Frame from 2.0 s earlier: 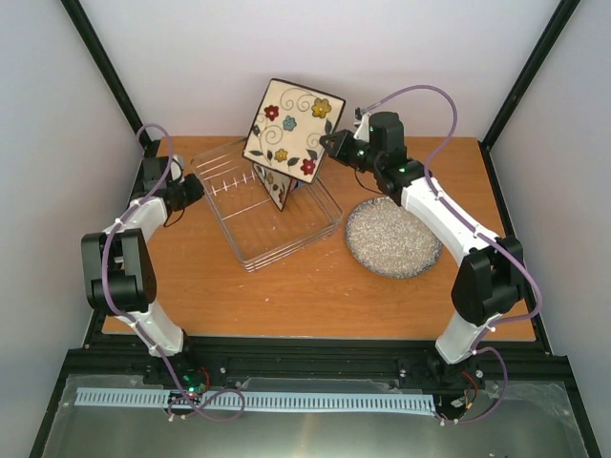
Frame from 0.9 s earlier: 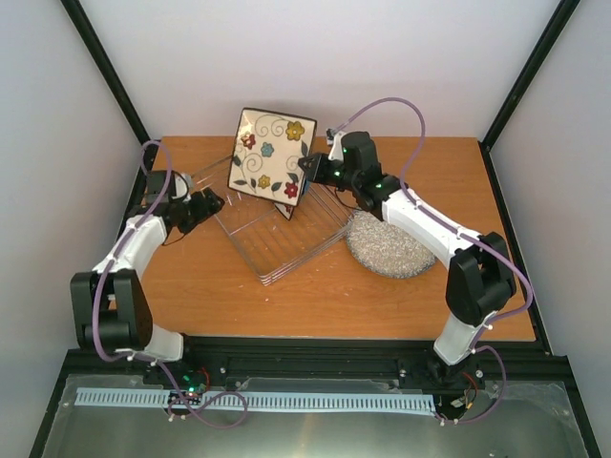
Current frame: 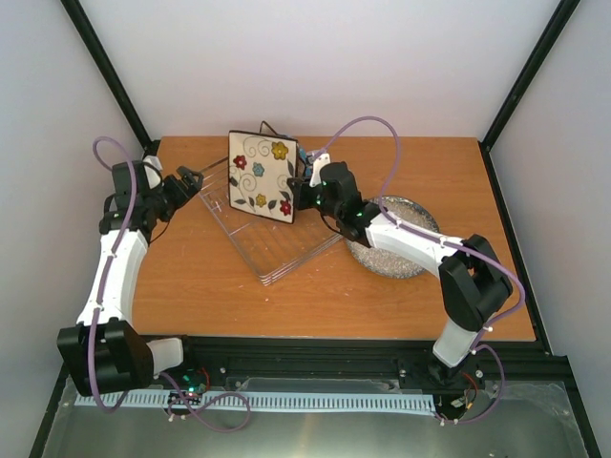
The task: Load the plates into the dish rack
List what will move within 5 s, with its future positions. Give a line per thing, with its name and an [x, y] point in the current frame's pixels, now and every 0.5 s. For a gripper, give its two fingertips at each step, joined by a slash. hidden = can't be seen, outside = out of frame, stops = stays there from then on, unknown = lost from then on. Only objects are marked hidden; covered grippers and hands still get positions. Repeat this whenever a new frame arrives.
square floral plate: [263, 177] [258, 167] [256, 165] [253, 163] [250, 161] [256, 165] [260, 168] [261, 169] [260, 163] [260, 157] [258, 154]
robot's left gripper: [179, 197]/[202, 176] [181, 207]/[202, 184] [180, 213]/[201, 190] [182, 224]/[203, 201] [181, 225]/[203, 203] [201, 216]/[222, 198] [210, 163]/[229, 153] [222, 167]/[236, 158] [228, 170]/[242, 161] [236, 163]/[245, 155] [242, 168]/[248, 161]
robot's right gripper: [287, 180]/[288, 180] [283, 168]/[285, 168] [278, 160]/[279, 160] [274, 162]/[275, 162] [269, 156]/[271, 156] [273, 158]/[274, 158] [277, 160]/[278, 160] [277, 159]/[278, 159] [277, 151]/[278, 150] [277, 148]/[278, 147] [274, 142]/[275, 142]

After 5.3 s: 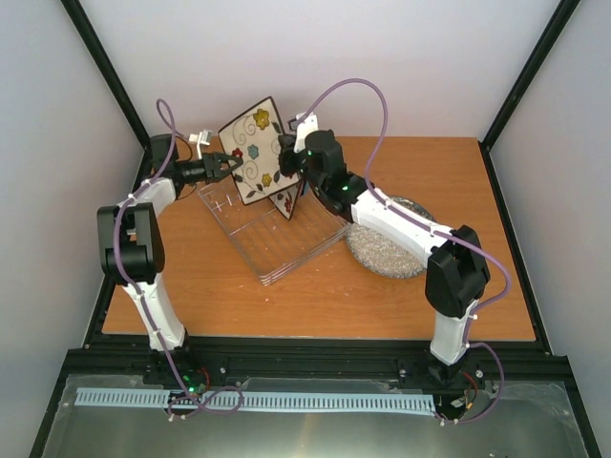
square floral plate: [258, 152] [254, 146] [252, 147] [258, 157] [259, 157] [254, 161] [250, 166] [253, 168] [254, 166] [253, 163] [252, 161]
robot's left gripper: [242, 165]/[244, 162] [234, 161]/[235, 159] [228, 166]/[230, 164] [232, 180]/[233, 179] [232, 175]/[233, 174] [224, 156]/[224, 156] [215, 147]/[216, 147] [216, 160]/[217, 160] stops
robot's right gripper: [278, 138]/[279, 137] [275, 130]/[276, 130] [278, 126]/[279, 126] [282, 136]/[283, 136] [284, 145]/[287, 144] [282, 165]/[285, 164] [282, 177]/[285, 177] [284, 172]/[288, 172] [281, 162]/[286, 163] [278, 163]/[283, 165] [278, 155]/[280, 156]

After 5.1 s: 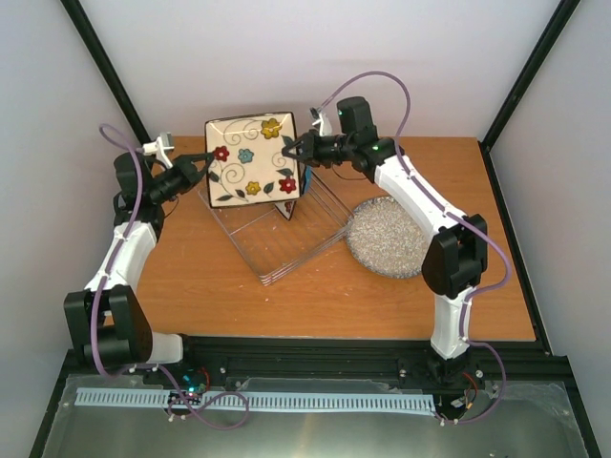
square floral plate: [252, 160] [248, 153] [256, 157] [264, 159] [272, 159] [273, 168] [272, 172] [273, 173] [273, 173] [273, 179] [271, 183]
robot's left gripper: [216, 158]/[216, 157] [219, 154]/[226, 149] [207, 153]/[218, 145] [166, 147]/[183, 133] [167, 156]/[185, 141] stops
robot's right gripper: [278, 153]/[280, 154] [273, 143]/[274, 143] [272, 152]/[273, 152] [287, 144]/[289, 143] [280, 150]/[281, 149] [278, 157]/[280, 157] [274, 164]/[275, 163] [275, 163]/[276, 162] [277, 163]/[278, 162] [277, 172]/[278, 171] [272, 170]/[273, 169]

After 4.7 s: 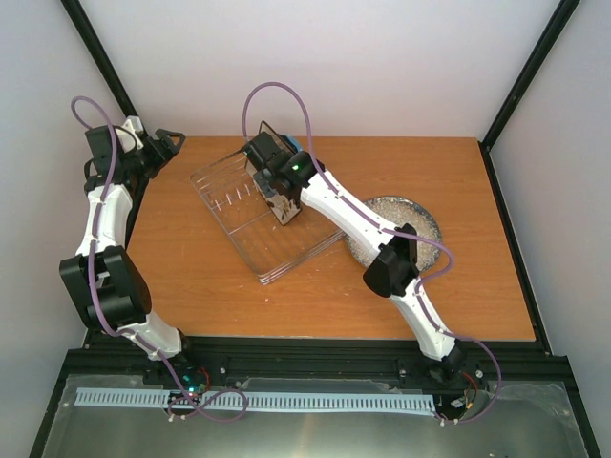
robot's right gripper: [275, 172]/[276, 171] [269, 167]/[270, 166] [263, 159]/[264, 158] [262, 155]/[263, 154] [265, 155]/[266, 154] [268, 155]/[271, 153] [273, 156]/[279, 152] [266, 159]/[278, 152] [256, 163]/[271, 152] [246, 165]/[265, 151] [247, 164]/[266, 150]

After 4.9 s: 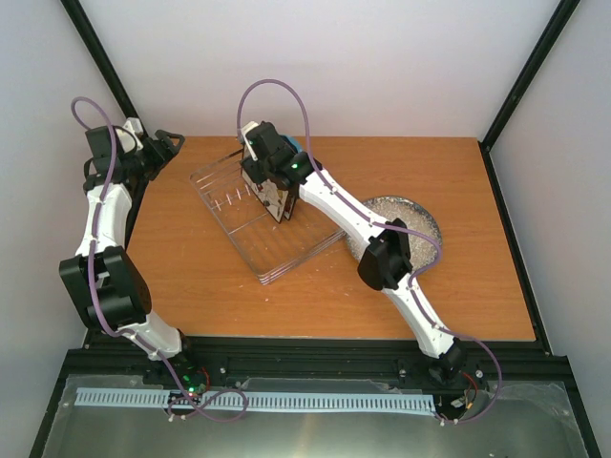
robot's left gripper: [166, 156]/[183, 138] [167, 158]/[183, 139] [168, 160]/[185, 142] [169, 161]/[186, 143] [171, 160]/[186, 142] [174, 165]/[189, 147] [214, 167]/[234, 156] [252, 205]/[274, 200] [246, 208]/[271, 203] [245, 210]/[271, 205] [246, 205]/[273, 200]
robot's right gripper: [246, 165]/[266, 151] [248, 162]/[268, 147] [251, 162]/[273, 146] [253, 161]/[275, 145] [256, 159]/[278, 142] [264, 130]/[291, 112] [361, 160]/[401, 167] [410, 242]/[428, 270] [403, 263]/[413, 293] [406, 262]/[409, 290] [407, 253]/[410, 282]

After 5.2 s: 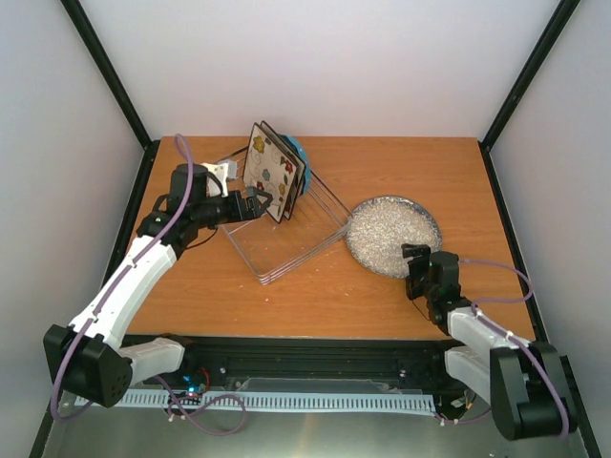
square floral plate: [269, 173] [269, 173] [269, 173] [269, 173] [269, 173] [269, 173] [269, 173] [274, 169] [286, 160] [305, 148] [305, 148]
wire dish rack: [271, 209] [271, 209] [271, 209] [271, 209] [271, 209] [271, 209] [271, 209] [275, 205] [286, 195] [303, 183] [303, 183]
round speckled plate: [393, 237] [393, 231] [395, 233] [406, 237] [416, 240] [416, 240] [414, 238] [414, 237] [414, 237] [416, 241] [413, 252]
square floral plate: [282, 170] [282, 170] [282, 170] [282, 170] [282, 170] [282, 170] [282, 170] [286, 167] [298, 158] [317, 147] [317, 147]
round blue plate: [291, 168] [291, 168] [291, 168] [291, 168] [291, 168] [291, 168] [291, 168] [296, 165] [308, 156] [327, 148] [327, 148]
robot's left gripper: [246, 202]/[273, 198] [238, 199]/[266, 194] [237, 199]/[265, 194] [246, 203]/[273, 199] [253, 245]/[279, 242] [205, 249]/[205, 249] [199, 240]/[199, 240] [225, 233]/[225, 233] [236, 204]/[236, 204] [248, 186]/[248, 186] [219, 225]/[219, 225]
robot's right gripper: [404, 246]/[408, 276] [408, 258]/[410, 268] [412, 267]/[412, 268] [428, 268]/[428, 268] [437, 274]/[437, 274] [436, 272]/[436, 272] [436, 267]/[436, 267] [437, 266]/[437, 267] [437, 266]/[437, 267] [439, 270]/[439, 270] [436, 285]/[436, 285]

